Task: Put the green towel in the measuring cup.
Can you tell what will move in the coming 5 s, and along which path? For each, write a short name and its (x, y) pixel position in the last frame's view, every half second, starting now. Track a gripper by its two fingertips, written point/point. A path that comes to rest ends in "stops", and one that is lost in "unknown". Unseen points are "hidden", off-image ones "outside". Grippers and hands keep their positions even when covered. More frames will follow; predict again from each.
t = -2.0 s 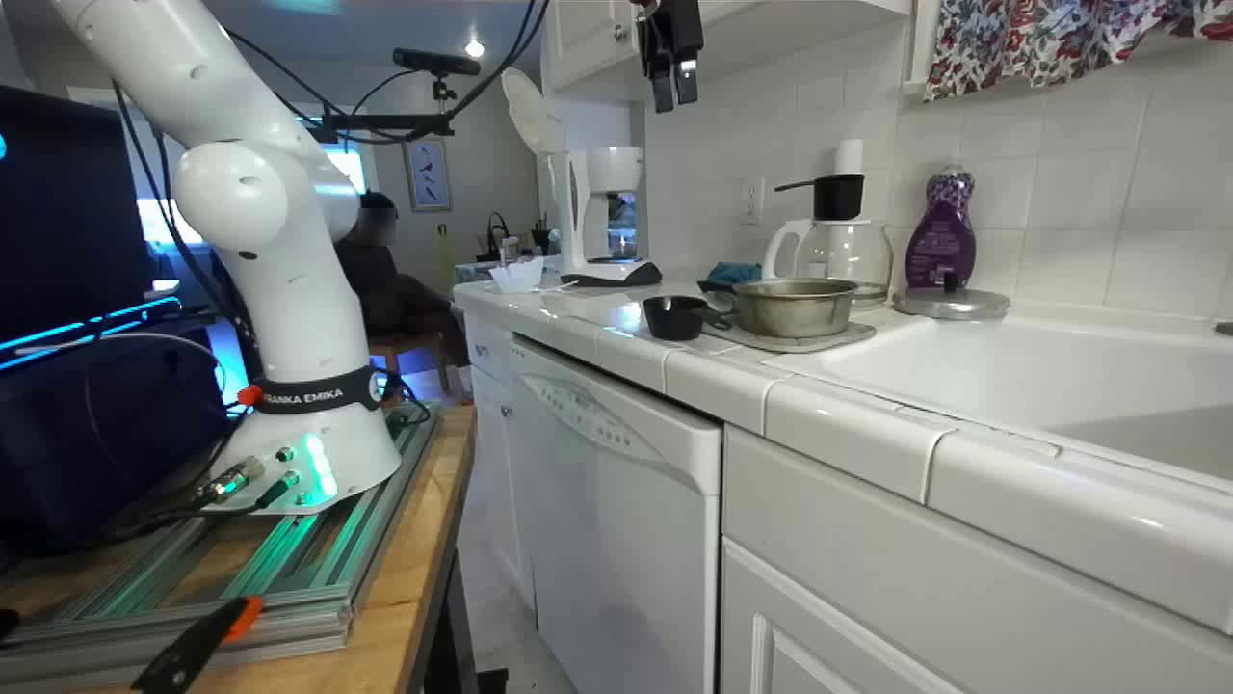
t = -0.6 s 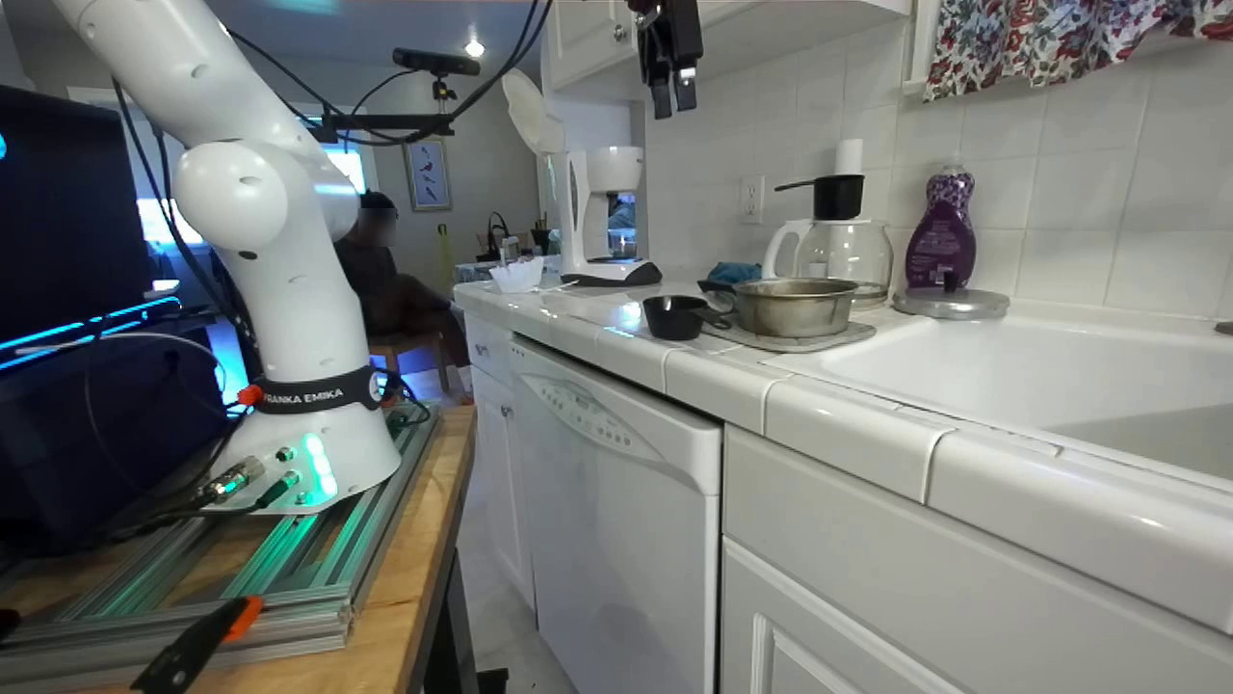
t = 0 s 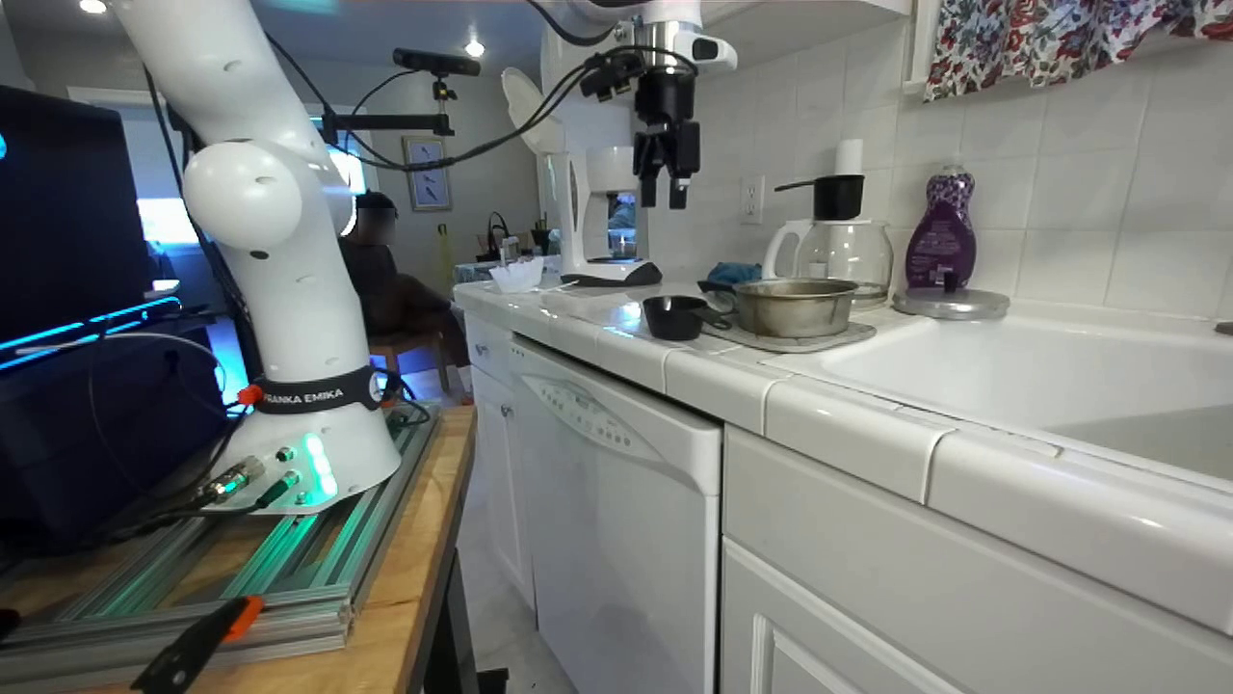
green towel: (734, 301) (734, 301) (734, 301) (734, 301) (734, 301) (734, 301) (734, 301) (734, 301) (733, 301) (713, 299) (672, 282)
gripper: (678, 208)/(651, 207) (676, 214)/(649, 213) (668, 247)/(638, 244) (669, 274)/(639, 271) (672, 282)/(641, 279) (704, 289)/(669, 290) (721, 301)/(683, 301) (730, 296)/(691, 299) (728, 309)/(705, 310) (704, 308)/(699, 308) (666, 288)/(661, 287)

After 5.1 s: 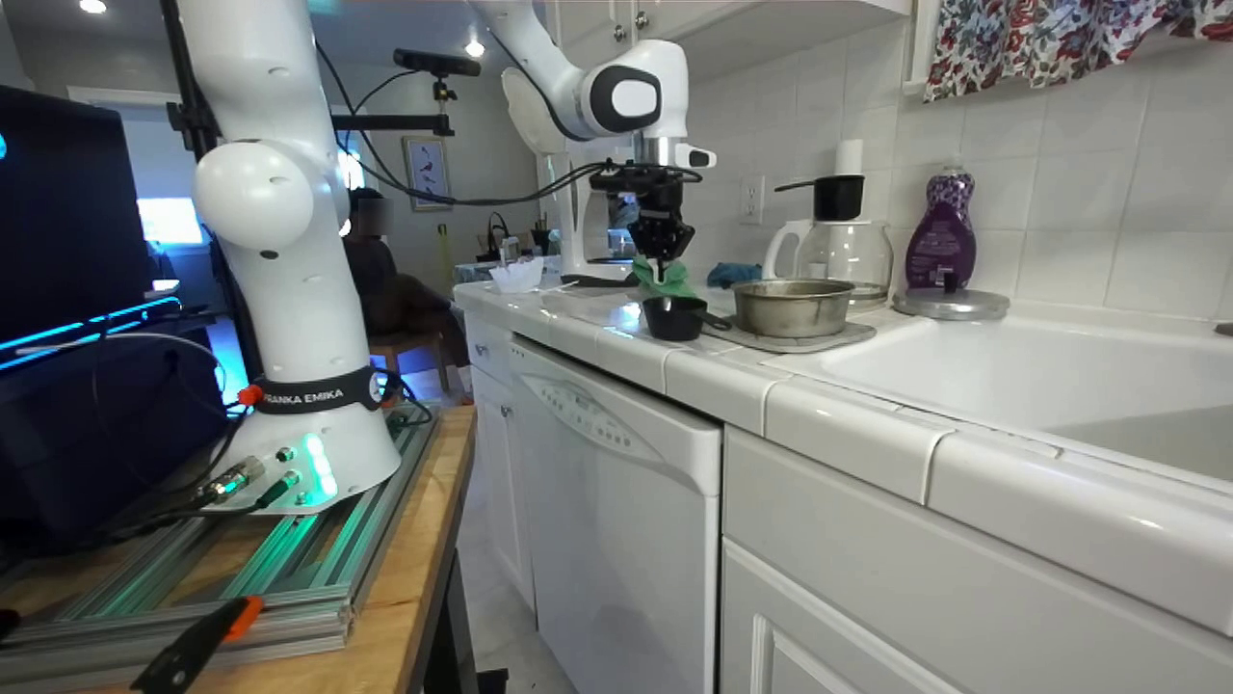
green towel: (667, 280) (634, 231) (636, 237) (650, 253) (670, 270) (669, 281) (672, 297) (680, 308) stops
gripper: (664, 282)/(659, 281) (630, 228)/(626, 228) (614, 217)/(613, 217) (638, 247)/(637, 246) (660, 264)/(659, 263) (658, 274)/(656, 273) (659, 301)/(657, 299) (678, 323)/(676, 321) stops

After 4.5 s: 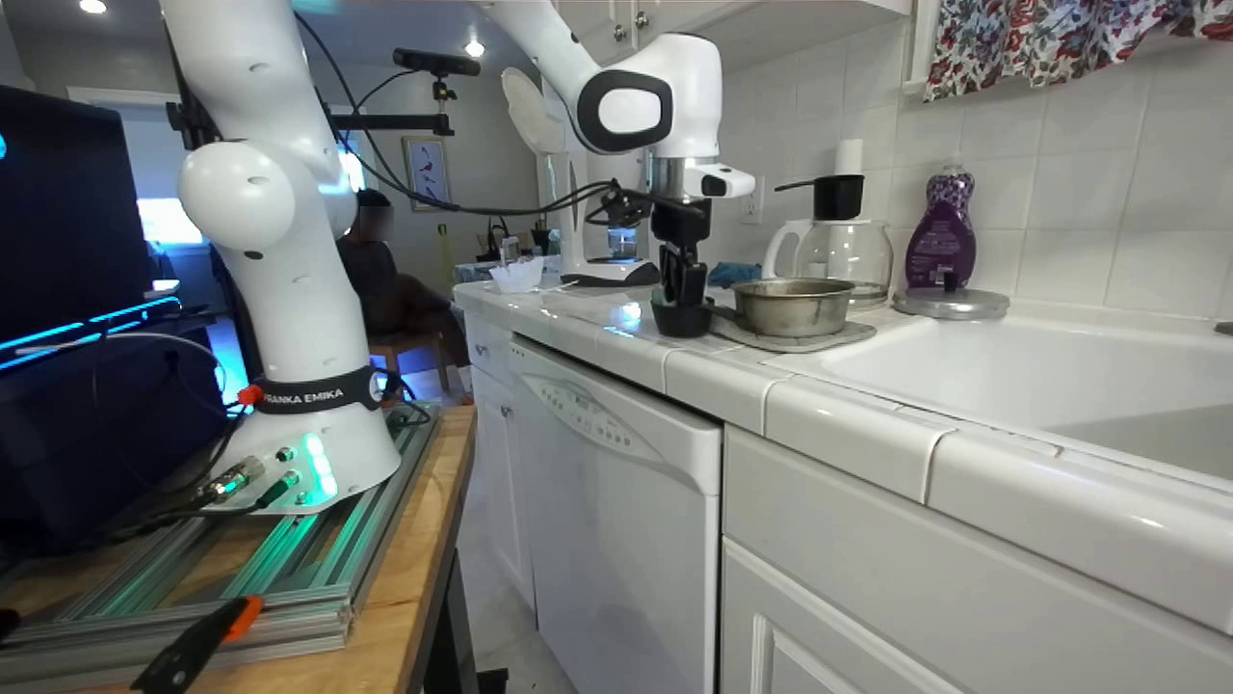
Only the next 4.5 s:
gripper: (685, 330)/(675, 318) (681, 323)/(678, 320) (678, 316)/(672, 311) (680, 306)/(666, 293) (677, 293)/(668, 286) (674, 286)/(672, 284) (669, 299)/(669, 299) (670, 326)/(670, 326) (666, 315)/(666, 315) (665, 292)/(656, 285)

